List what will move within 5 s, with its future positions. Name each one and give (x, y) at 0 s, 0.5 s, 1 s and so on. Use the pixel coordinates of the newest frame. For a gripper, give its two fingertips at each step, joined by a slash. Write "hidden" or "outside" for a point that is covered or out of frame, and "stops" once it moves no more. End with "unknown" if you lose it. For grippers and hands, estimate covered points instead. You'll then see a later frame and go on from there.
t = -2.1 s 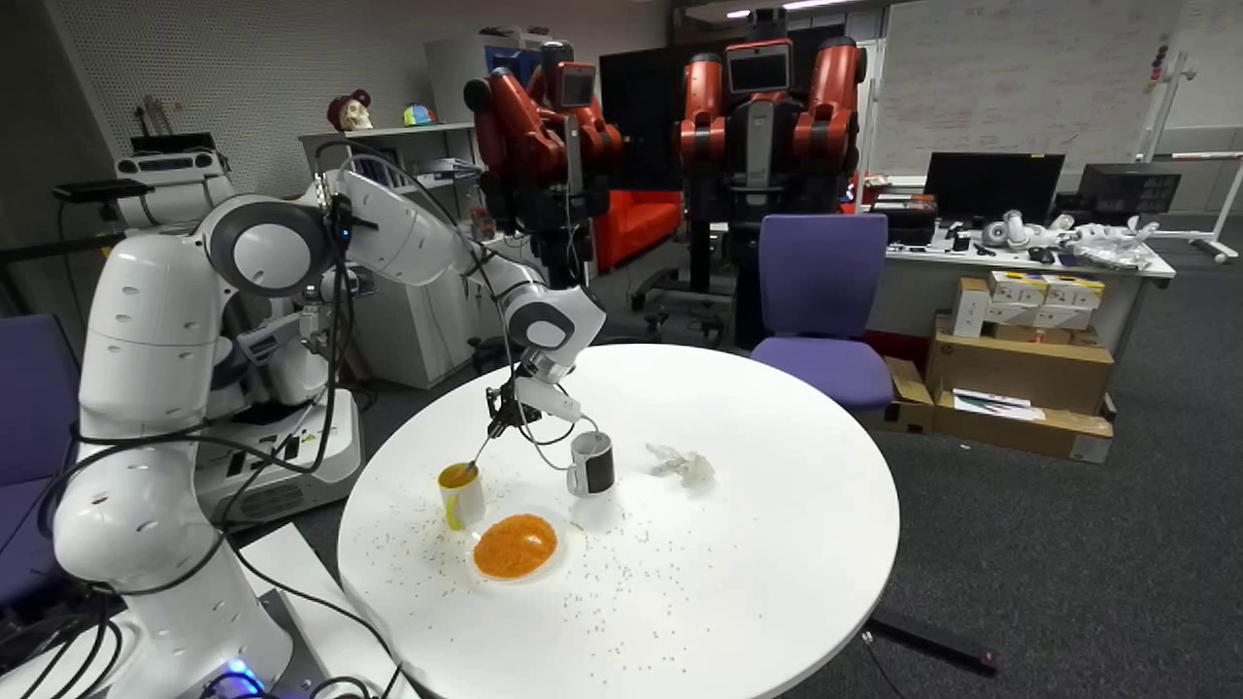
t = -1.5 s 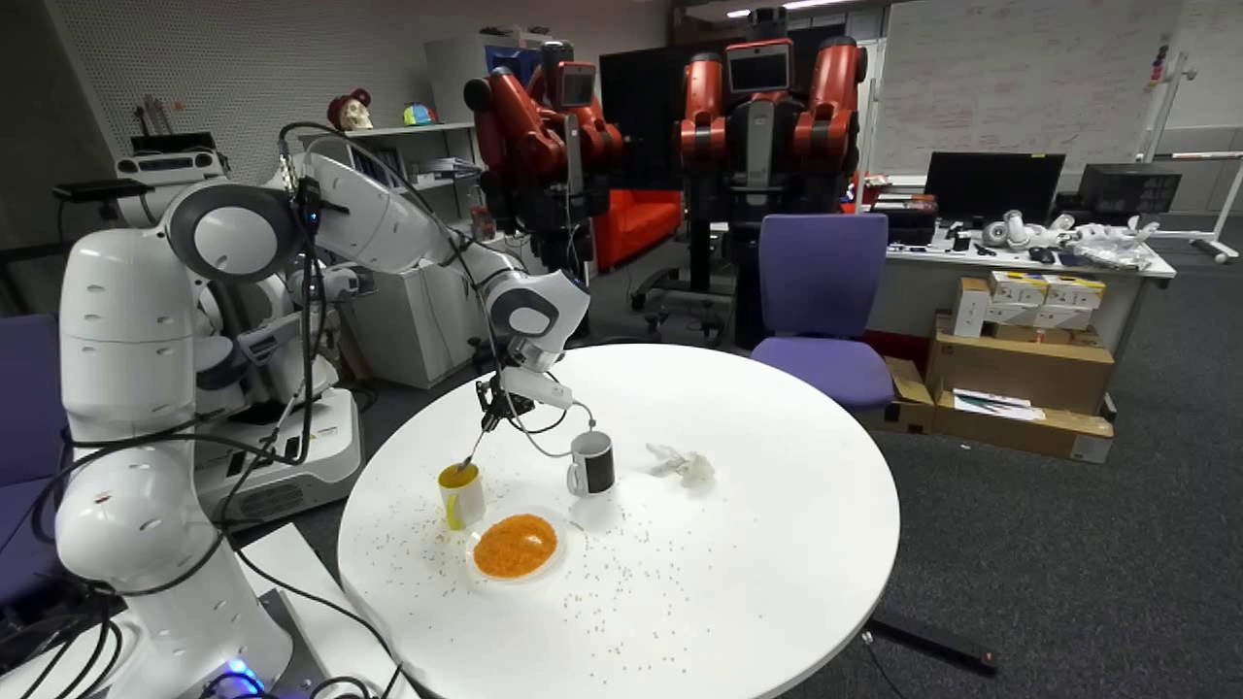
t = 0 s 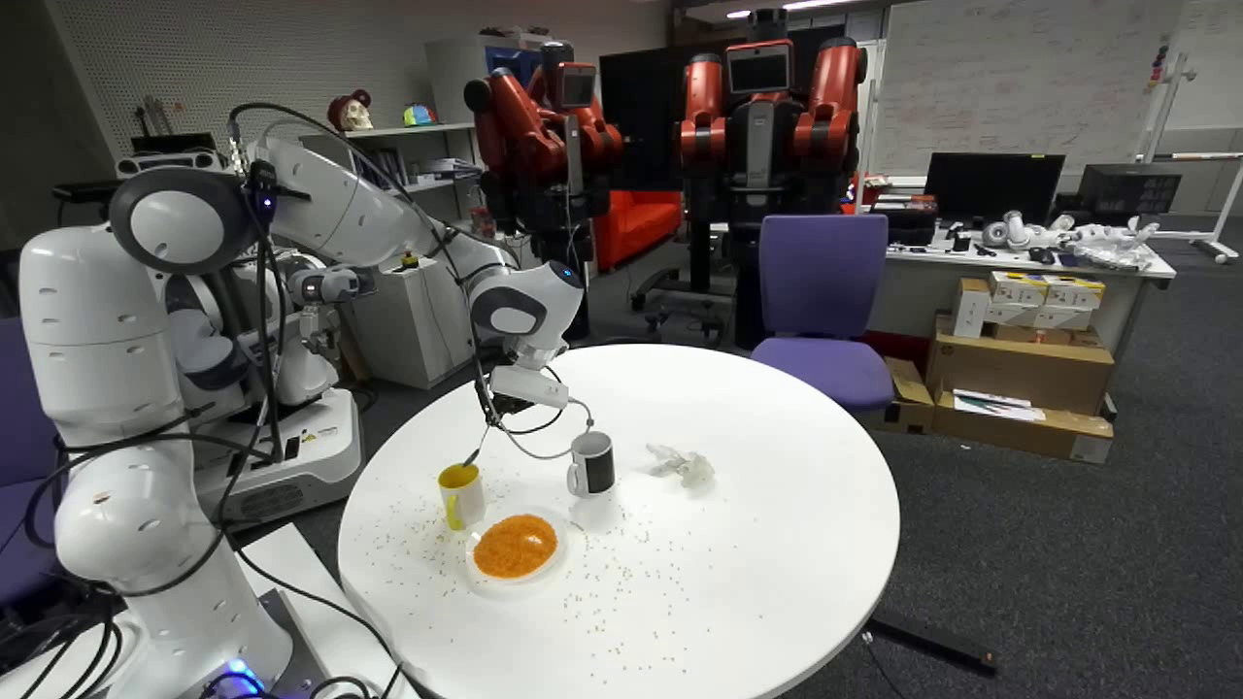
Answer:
metal spoon: (478, 449) (521, 444) (554, 462) (550, 495) (545, 520) (542, 529) (540, 533) (538, 536) stops
gripper: (492, 426)/(491, 426) (535, 425)/(533, 424) (563, 445)/(561, 444) (562, 475)/(561, 474) (559, 509)/(557, 508) (542, 532)/(540, 531) (544, 544)/(542, 543) (552, 545)/(551, 543) (550, 538)/(548, 537) (546, 531)/(545, 530) (551, 540)/(550, 538)

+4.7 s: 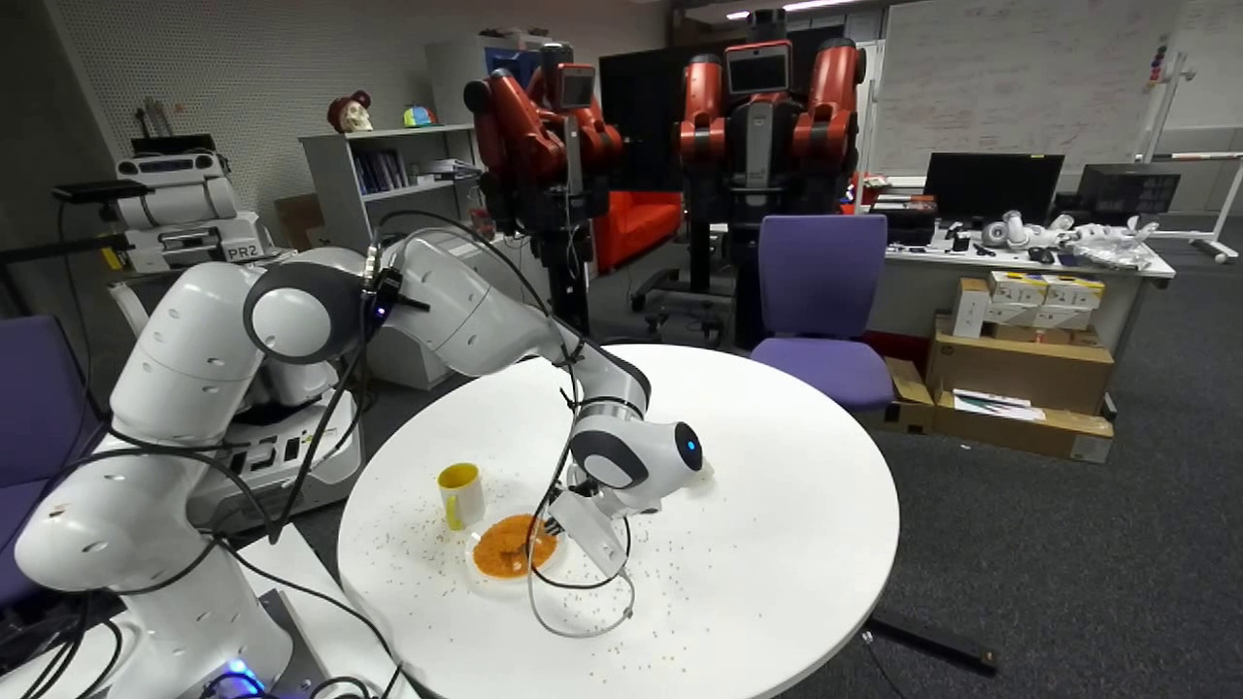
metal spoon: (530, 540) (531, 539) (532, 538) (529, 535) (525, 531) (534, 521) (536, 507) (527, 487) (520, 468) (510, 457) (501, 453)
gripper: (548, 533)/(547, 532) (552, 543)/(551, 542) (551, 540)/(550, 539) (549, 532)/(548, 531) (542, 528)/(541, 527) (552, 525)/(550, 524) (557, 511)/(555, 510) (548, 488)/(547, 487) (541, 467)/(540, 465) (532, 456)/(531, 455) (523, 449)/(522, 448)

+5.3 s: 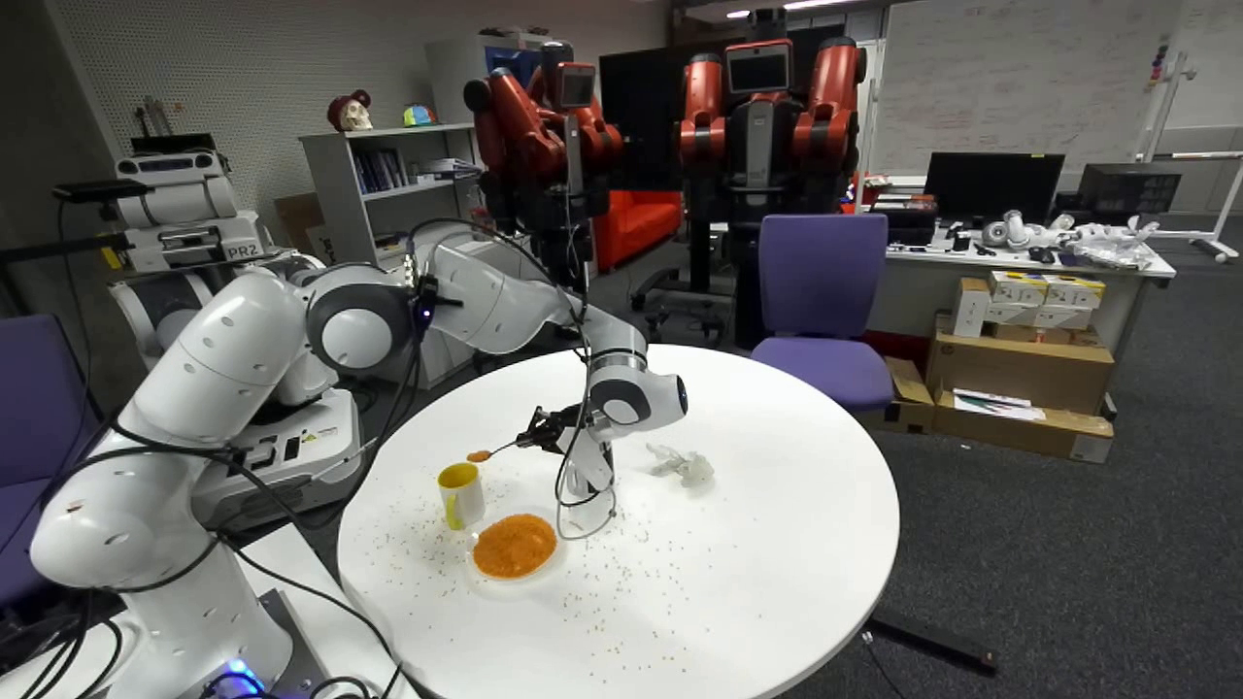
metal spoon: (495, 450) (483, 449) (474, 456) stops
gripper: (517, 446)/(516, 445) (506, 444)/(505, 443) (497, 449)/(496, 448) (493, 452)/(492, 451) (494, 454)/(493, 453) (499, 457)/(498, 456) (500, 455)/(499, 455) (499, 452)/(498, 451) (493, 451)/(492, 451) stops

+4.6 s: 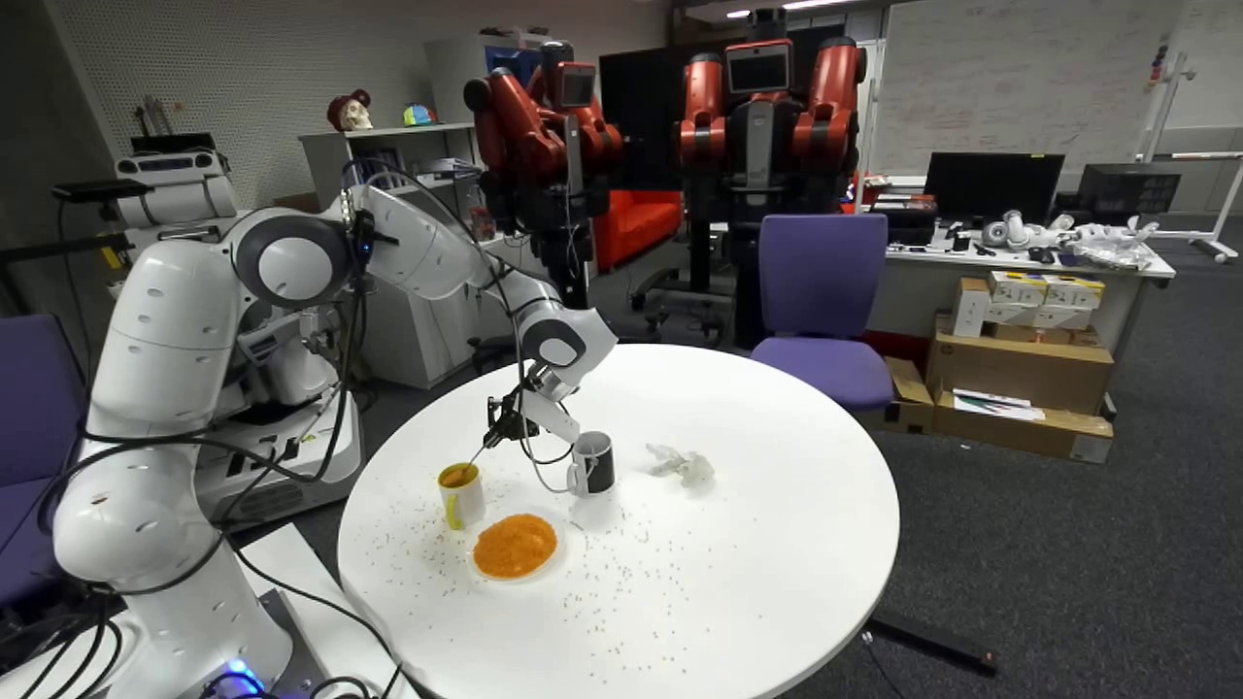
metal spoon: (474, 460) (474, 460) (481, 455) (476, 450) (470, 444) (478, 444) (499, 448) (521, 468) (528, 494) (534, 512) (538, 525)
gripper: (487, 448)/(486, 447) (490, 447)/(488, 447) (495, 441)/(494, 440) (493, 433)/(491, 433) (483, 420)/(481, 420) (485, 418)/(483, 418) (513, 428)/(511, 427) (537, 456)/(535, 455) (542, 496)/(540, 494) (544, 522)/(542, 521) (550, 537)/(549, 535)

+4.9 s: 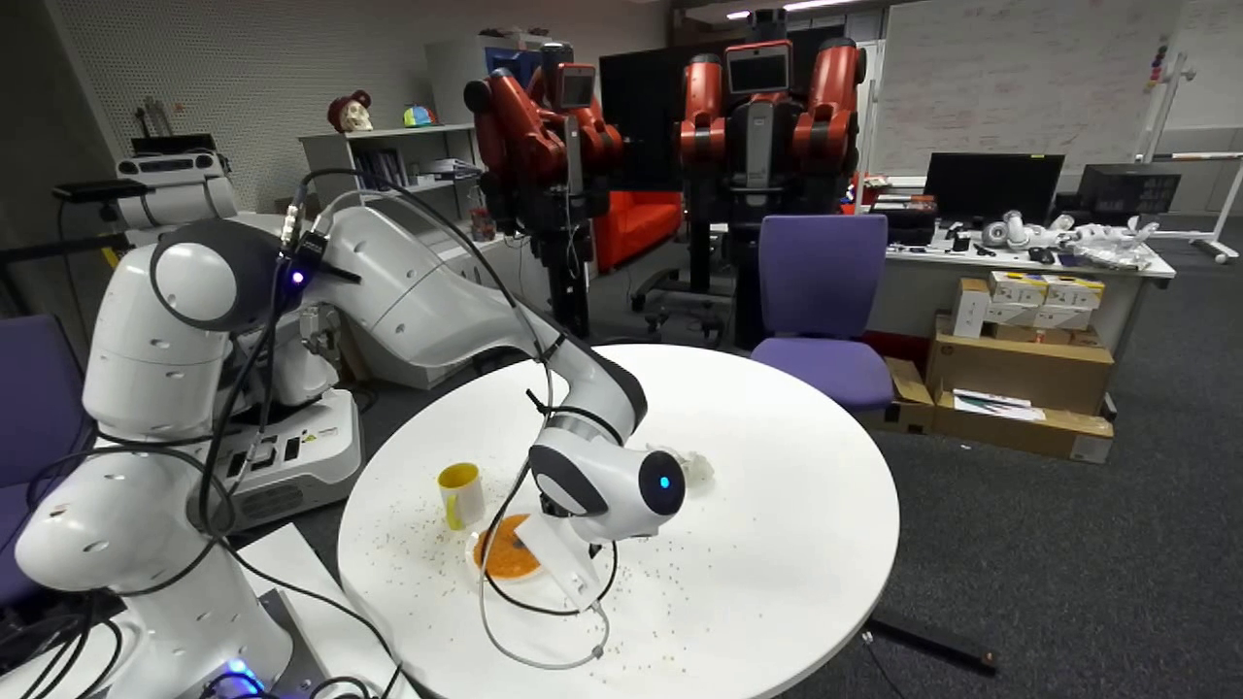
gripper: (550, 535)/(548, 534) (554, 542)/(553, 540) (561, 539)/(560, 538) (559, 533)/(558, 531) (556, 530)/(555, 529) (557, 536)/(552, 530) (566, 544)/(547, 517) (572, 547)/(546, 511) (565, 533)/(539, 498) (560, 536)/(535, 500) (556, 544)/(532, 505)

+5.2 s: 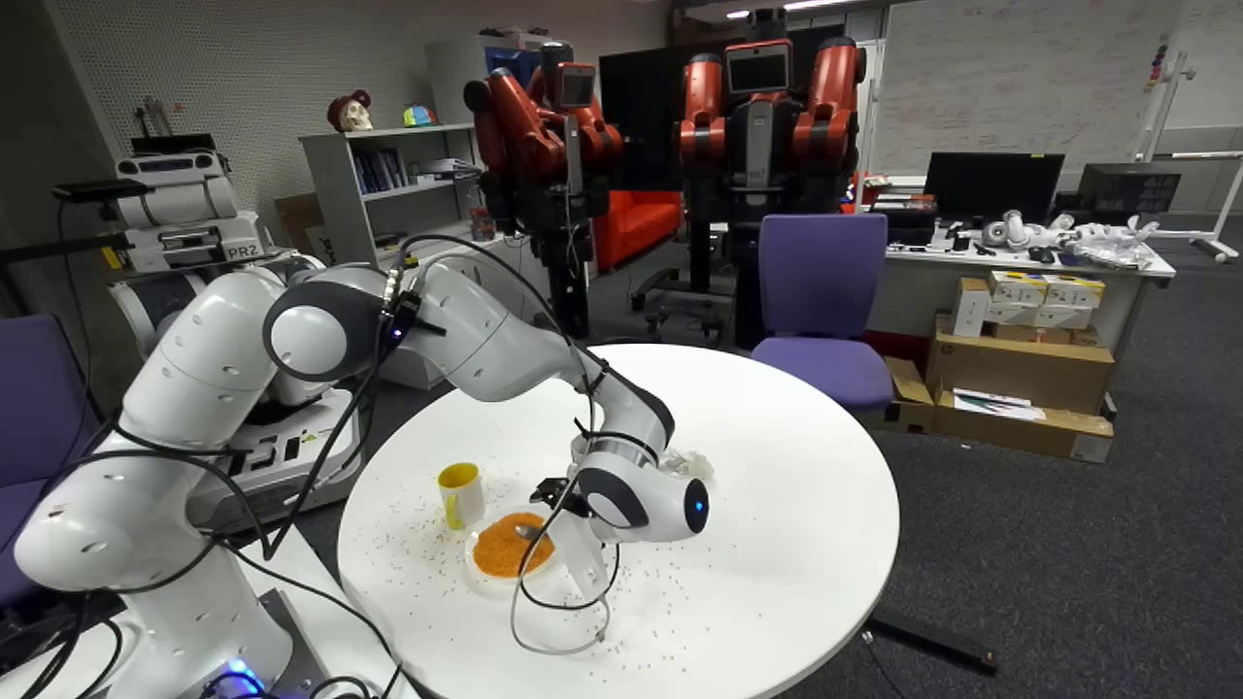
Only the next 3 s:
gripper: (555, 544)/(532, 504) (550, 550)/(528, 507) (547, 558)/(525, 513) (544, 563)/(523, 516) (550, 541)/(528, 495) (548, 491)/(522, 449) (537, 461)/(510, 428)

